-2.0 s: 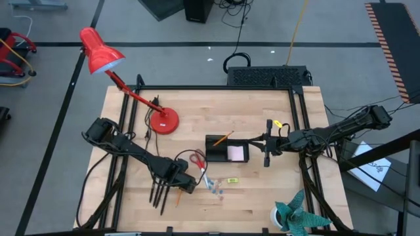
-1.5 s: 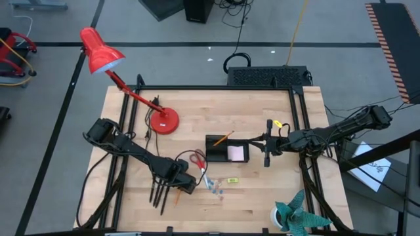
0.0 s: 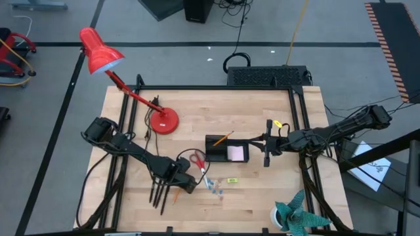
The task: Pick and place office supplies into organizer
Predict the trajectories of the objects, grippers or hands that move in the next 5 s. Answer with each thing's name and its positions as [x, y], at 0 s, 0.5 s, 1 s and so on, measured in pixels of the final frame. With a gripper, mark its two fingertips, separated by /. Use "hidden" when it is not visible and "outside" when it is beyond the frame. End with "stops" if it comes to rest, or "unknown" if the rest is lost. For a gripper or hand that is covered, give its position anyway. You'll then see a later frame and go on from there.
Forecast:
orange pencil: [178, 193] [178, 193] [178, 193] [177, 192] [177, 191] [180, 183] [199, 166] [207, 148] [214, 129] [219, 126] [220, 132]
robot's left gripper: [183, 179]/[186, 181] [183, 180]/[186, 182] [182, 179]/[185, 182] [183, 179]/[185, 181] [184, 180]/[186, 181] [187, 174]/[188, 175] [200, 165]/[200, 167] [215, 144]/[216, 145] [219, 121]/[220, 122] [222, 124]/[222, 125] [224, 132]/[224, 133]

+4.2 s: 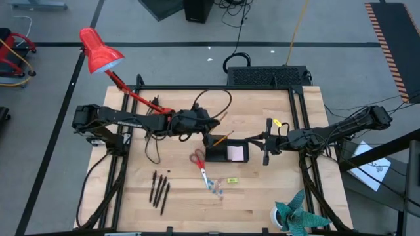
orange pencil: [218, 122] [219, 128] [220, 135] [221, 137] stops
robot's left gripper: [220, 120]/[220, 122] [224, 130]/[225, 131] [223, 133]/[223, 134] [222, 135]/[222, 137] [222, 136]/[222, 138] [224, 137]/[225, 139] [223, 136]/[225, 143] [217, 135]/[219, 143] [186, 148]/[187, 150] [185, 156]/[185, 156] [186, 160]/[187, 161]

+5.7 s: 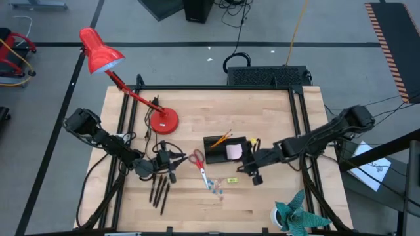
green pencil sharpener: [232, 180] [232, 180] [232, 180] [232, 180] [232, 181] [234, 182] [230, 172] [225, 162] [221, 156] [217, 153] [217, 155]
robot's right gripper: [236, 171]/[234, 164] [235, 184]/[234, 177] [234, 182]/[234, 176] [234, 184]/[234, 177] [235, 183]/[234, 180] [235, 183]/[234, 181] [233, 181]/[233, 179] [227, 166]/[227, 164] [223, 158]/[223, 156] [218, 154]/[218, 152] [219, 156]/[218, 154]

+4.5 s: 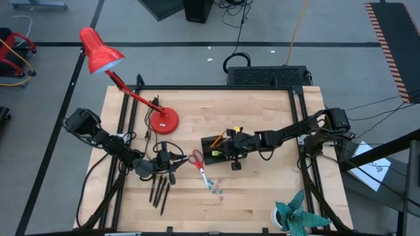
robot's left gripper: [188, 156]/[189, 159] [188, 156]/[189, 159] [188, 156]/[189, 159] [188, 156]/[189, 159] [188, 156]/[189, 159] [189, 161]/[189, 164] [183, 183]/[183, 187] [172, 175]/[173, 178] [169, 186]/[171, 189] [170, 190]/[172, 192] [168, 193]/[170, 195]
robot's right gripper: [218, 154]/[218, 152] [219, 156]/[218, 154] [218, 157]/[218, 151] [226, 164]/[225, 160] [253, 150]/[253, 150] [258, 148]/[258, 148] [259, 148]/[259, 148] [262, 146]/[262, 146] [263, 148]/[263, 148] [265, 151]/[265, 151] [265, 151]/[265, 151]

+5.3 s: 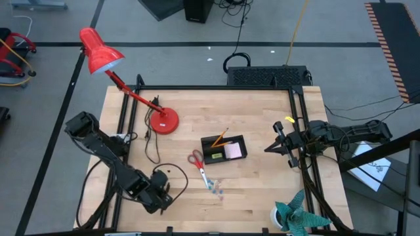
black pen: [165, 199] [165, 199] [165, 199] [164, 200] [164, 200] [164, 200] [164, 200] [165, 198] [167, 196] [168, 194] [202, 179]
robot's left gripper: [163, 194]/[165, 196] [167, 194]/[169, 195] [166, 199]/[172, 203] [166, 200]/[173, 205] [166, 195]/[173, 201] [162, 196]/[169, 202] [163, 196]/[170, 201] [163, 199]/[170, 203] [167, 200]/[169, 202] [175, 195]/[176, 196] [204, 176]/[205, 179]

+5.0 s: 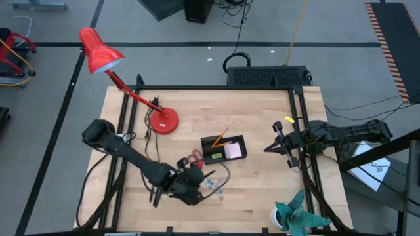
black pen: [202, 179] [217, 153] [219, 138] [218, 135] [214, 139] [212, 141] stops
robot's left gripper: [204, 176]/[205, 179] [218, 152]/[219, 154] [221, 133]/[222, 136] [220, 132]/[220, 133] [215, 138]/[215, 139] [214, 139]/[215, 141] [216, 140]/[217, 143] [217, 140]/[218, 145] [215, 135]/[216, 146] [175, 158]/[178, 165] [168, 185]/[170, 188]

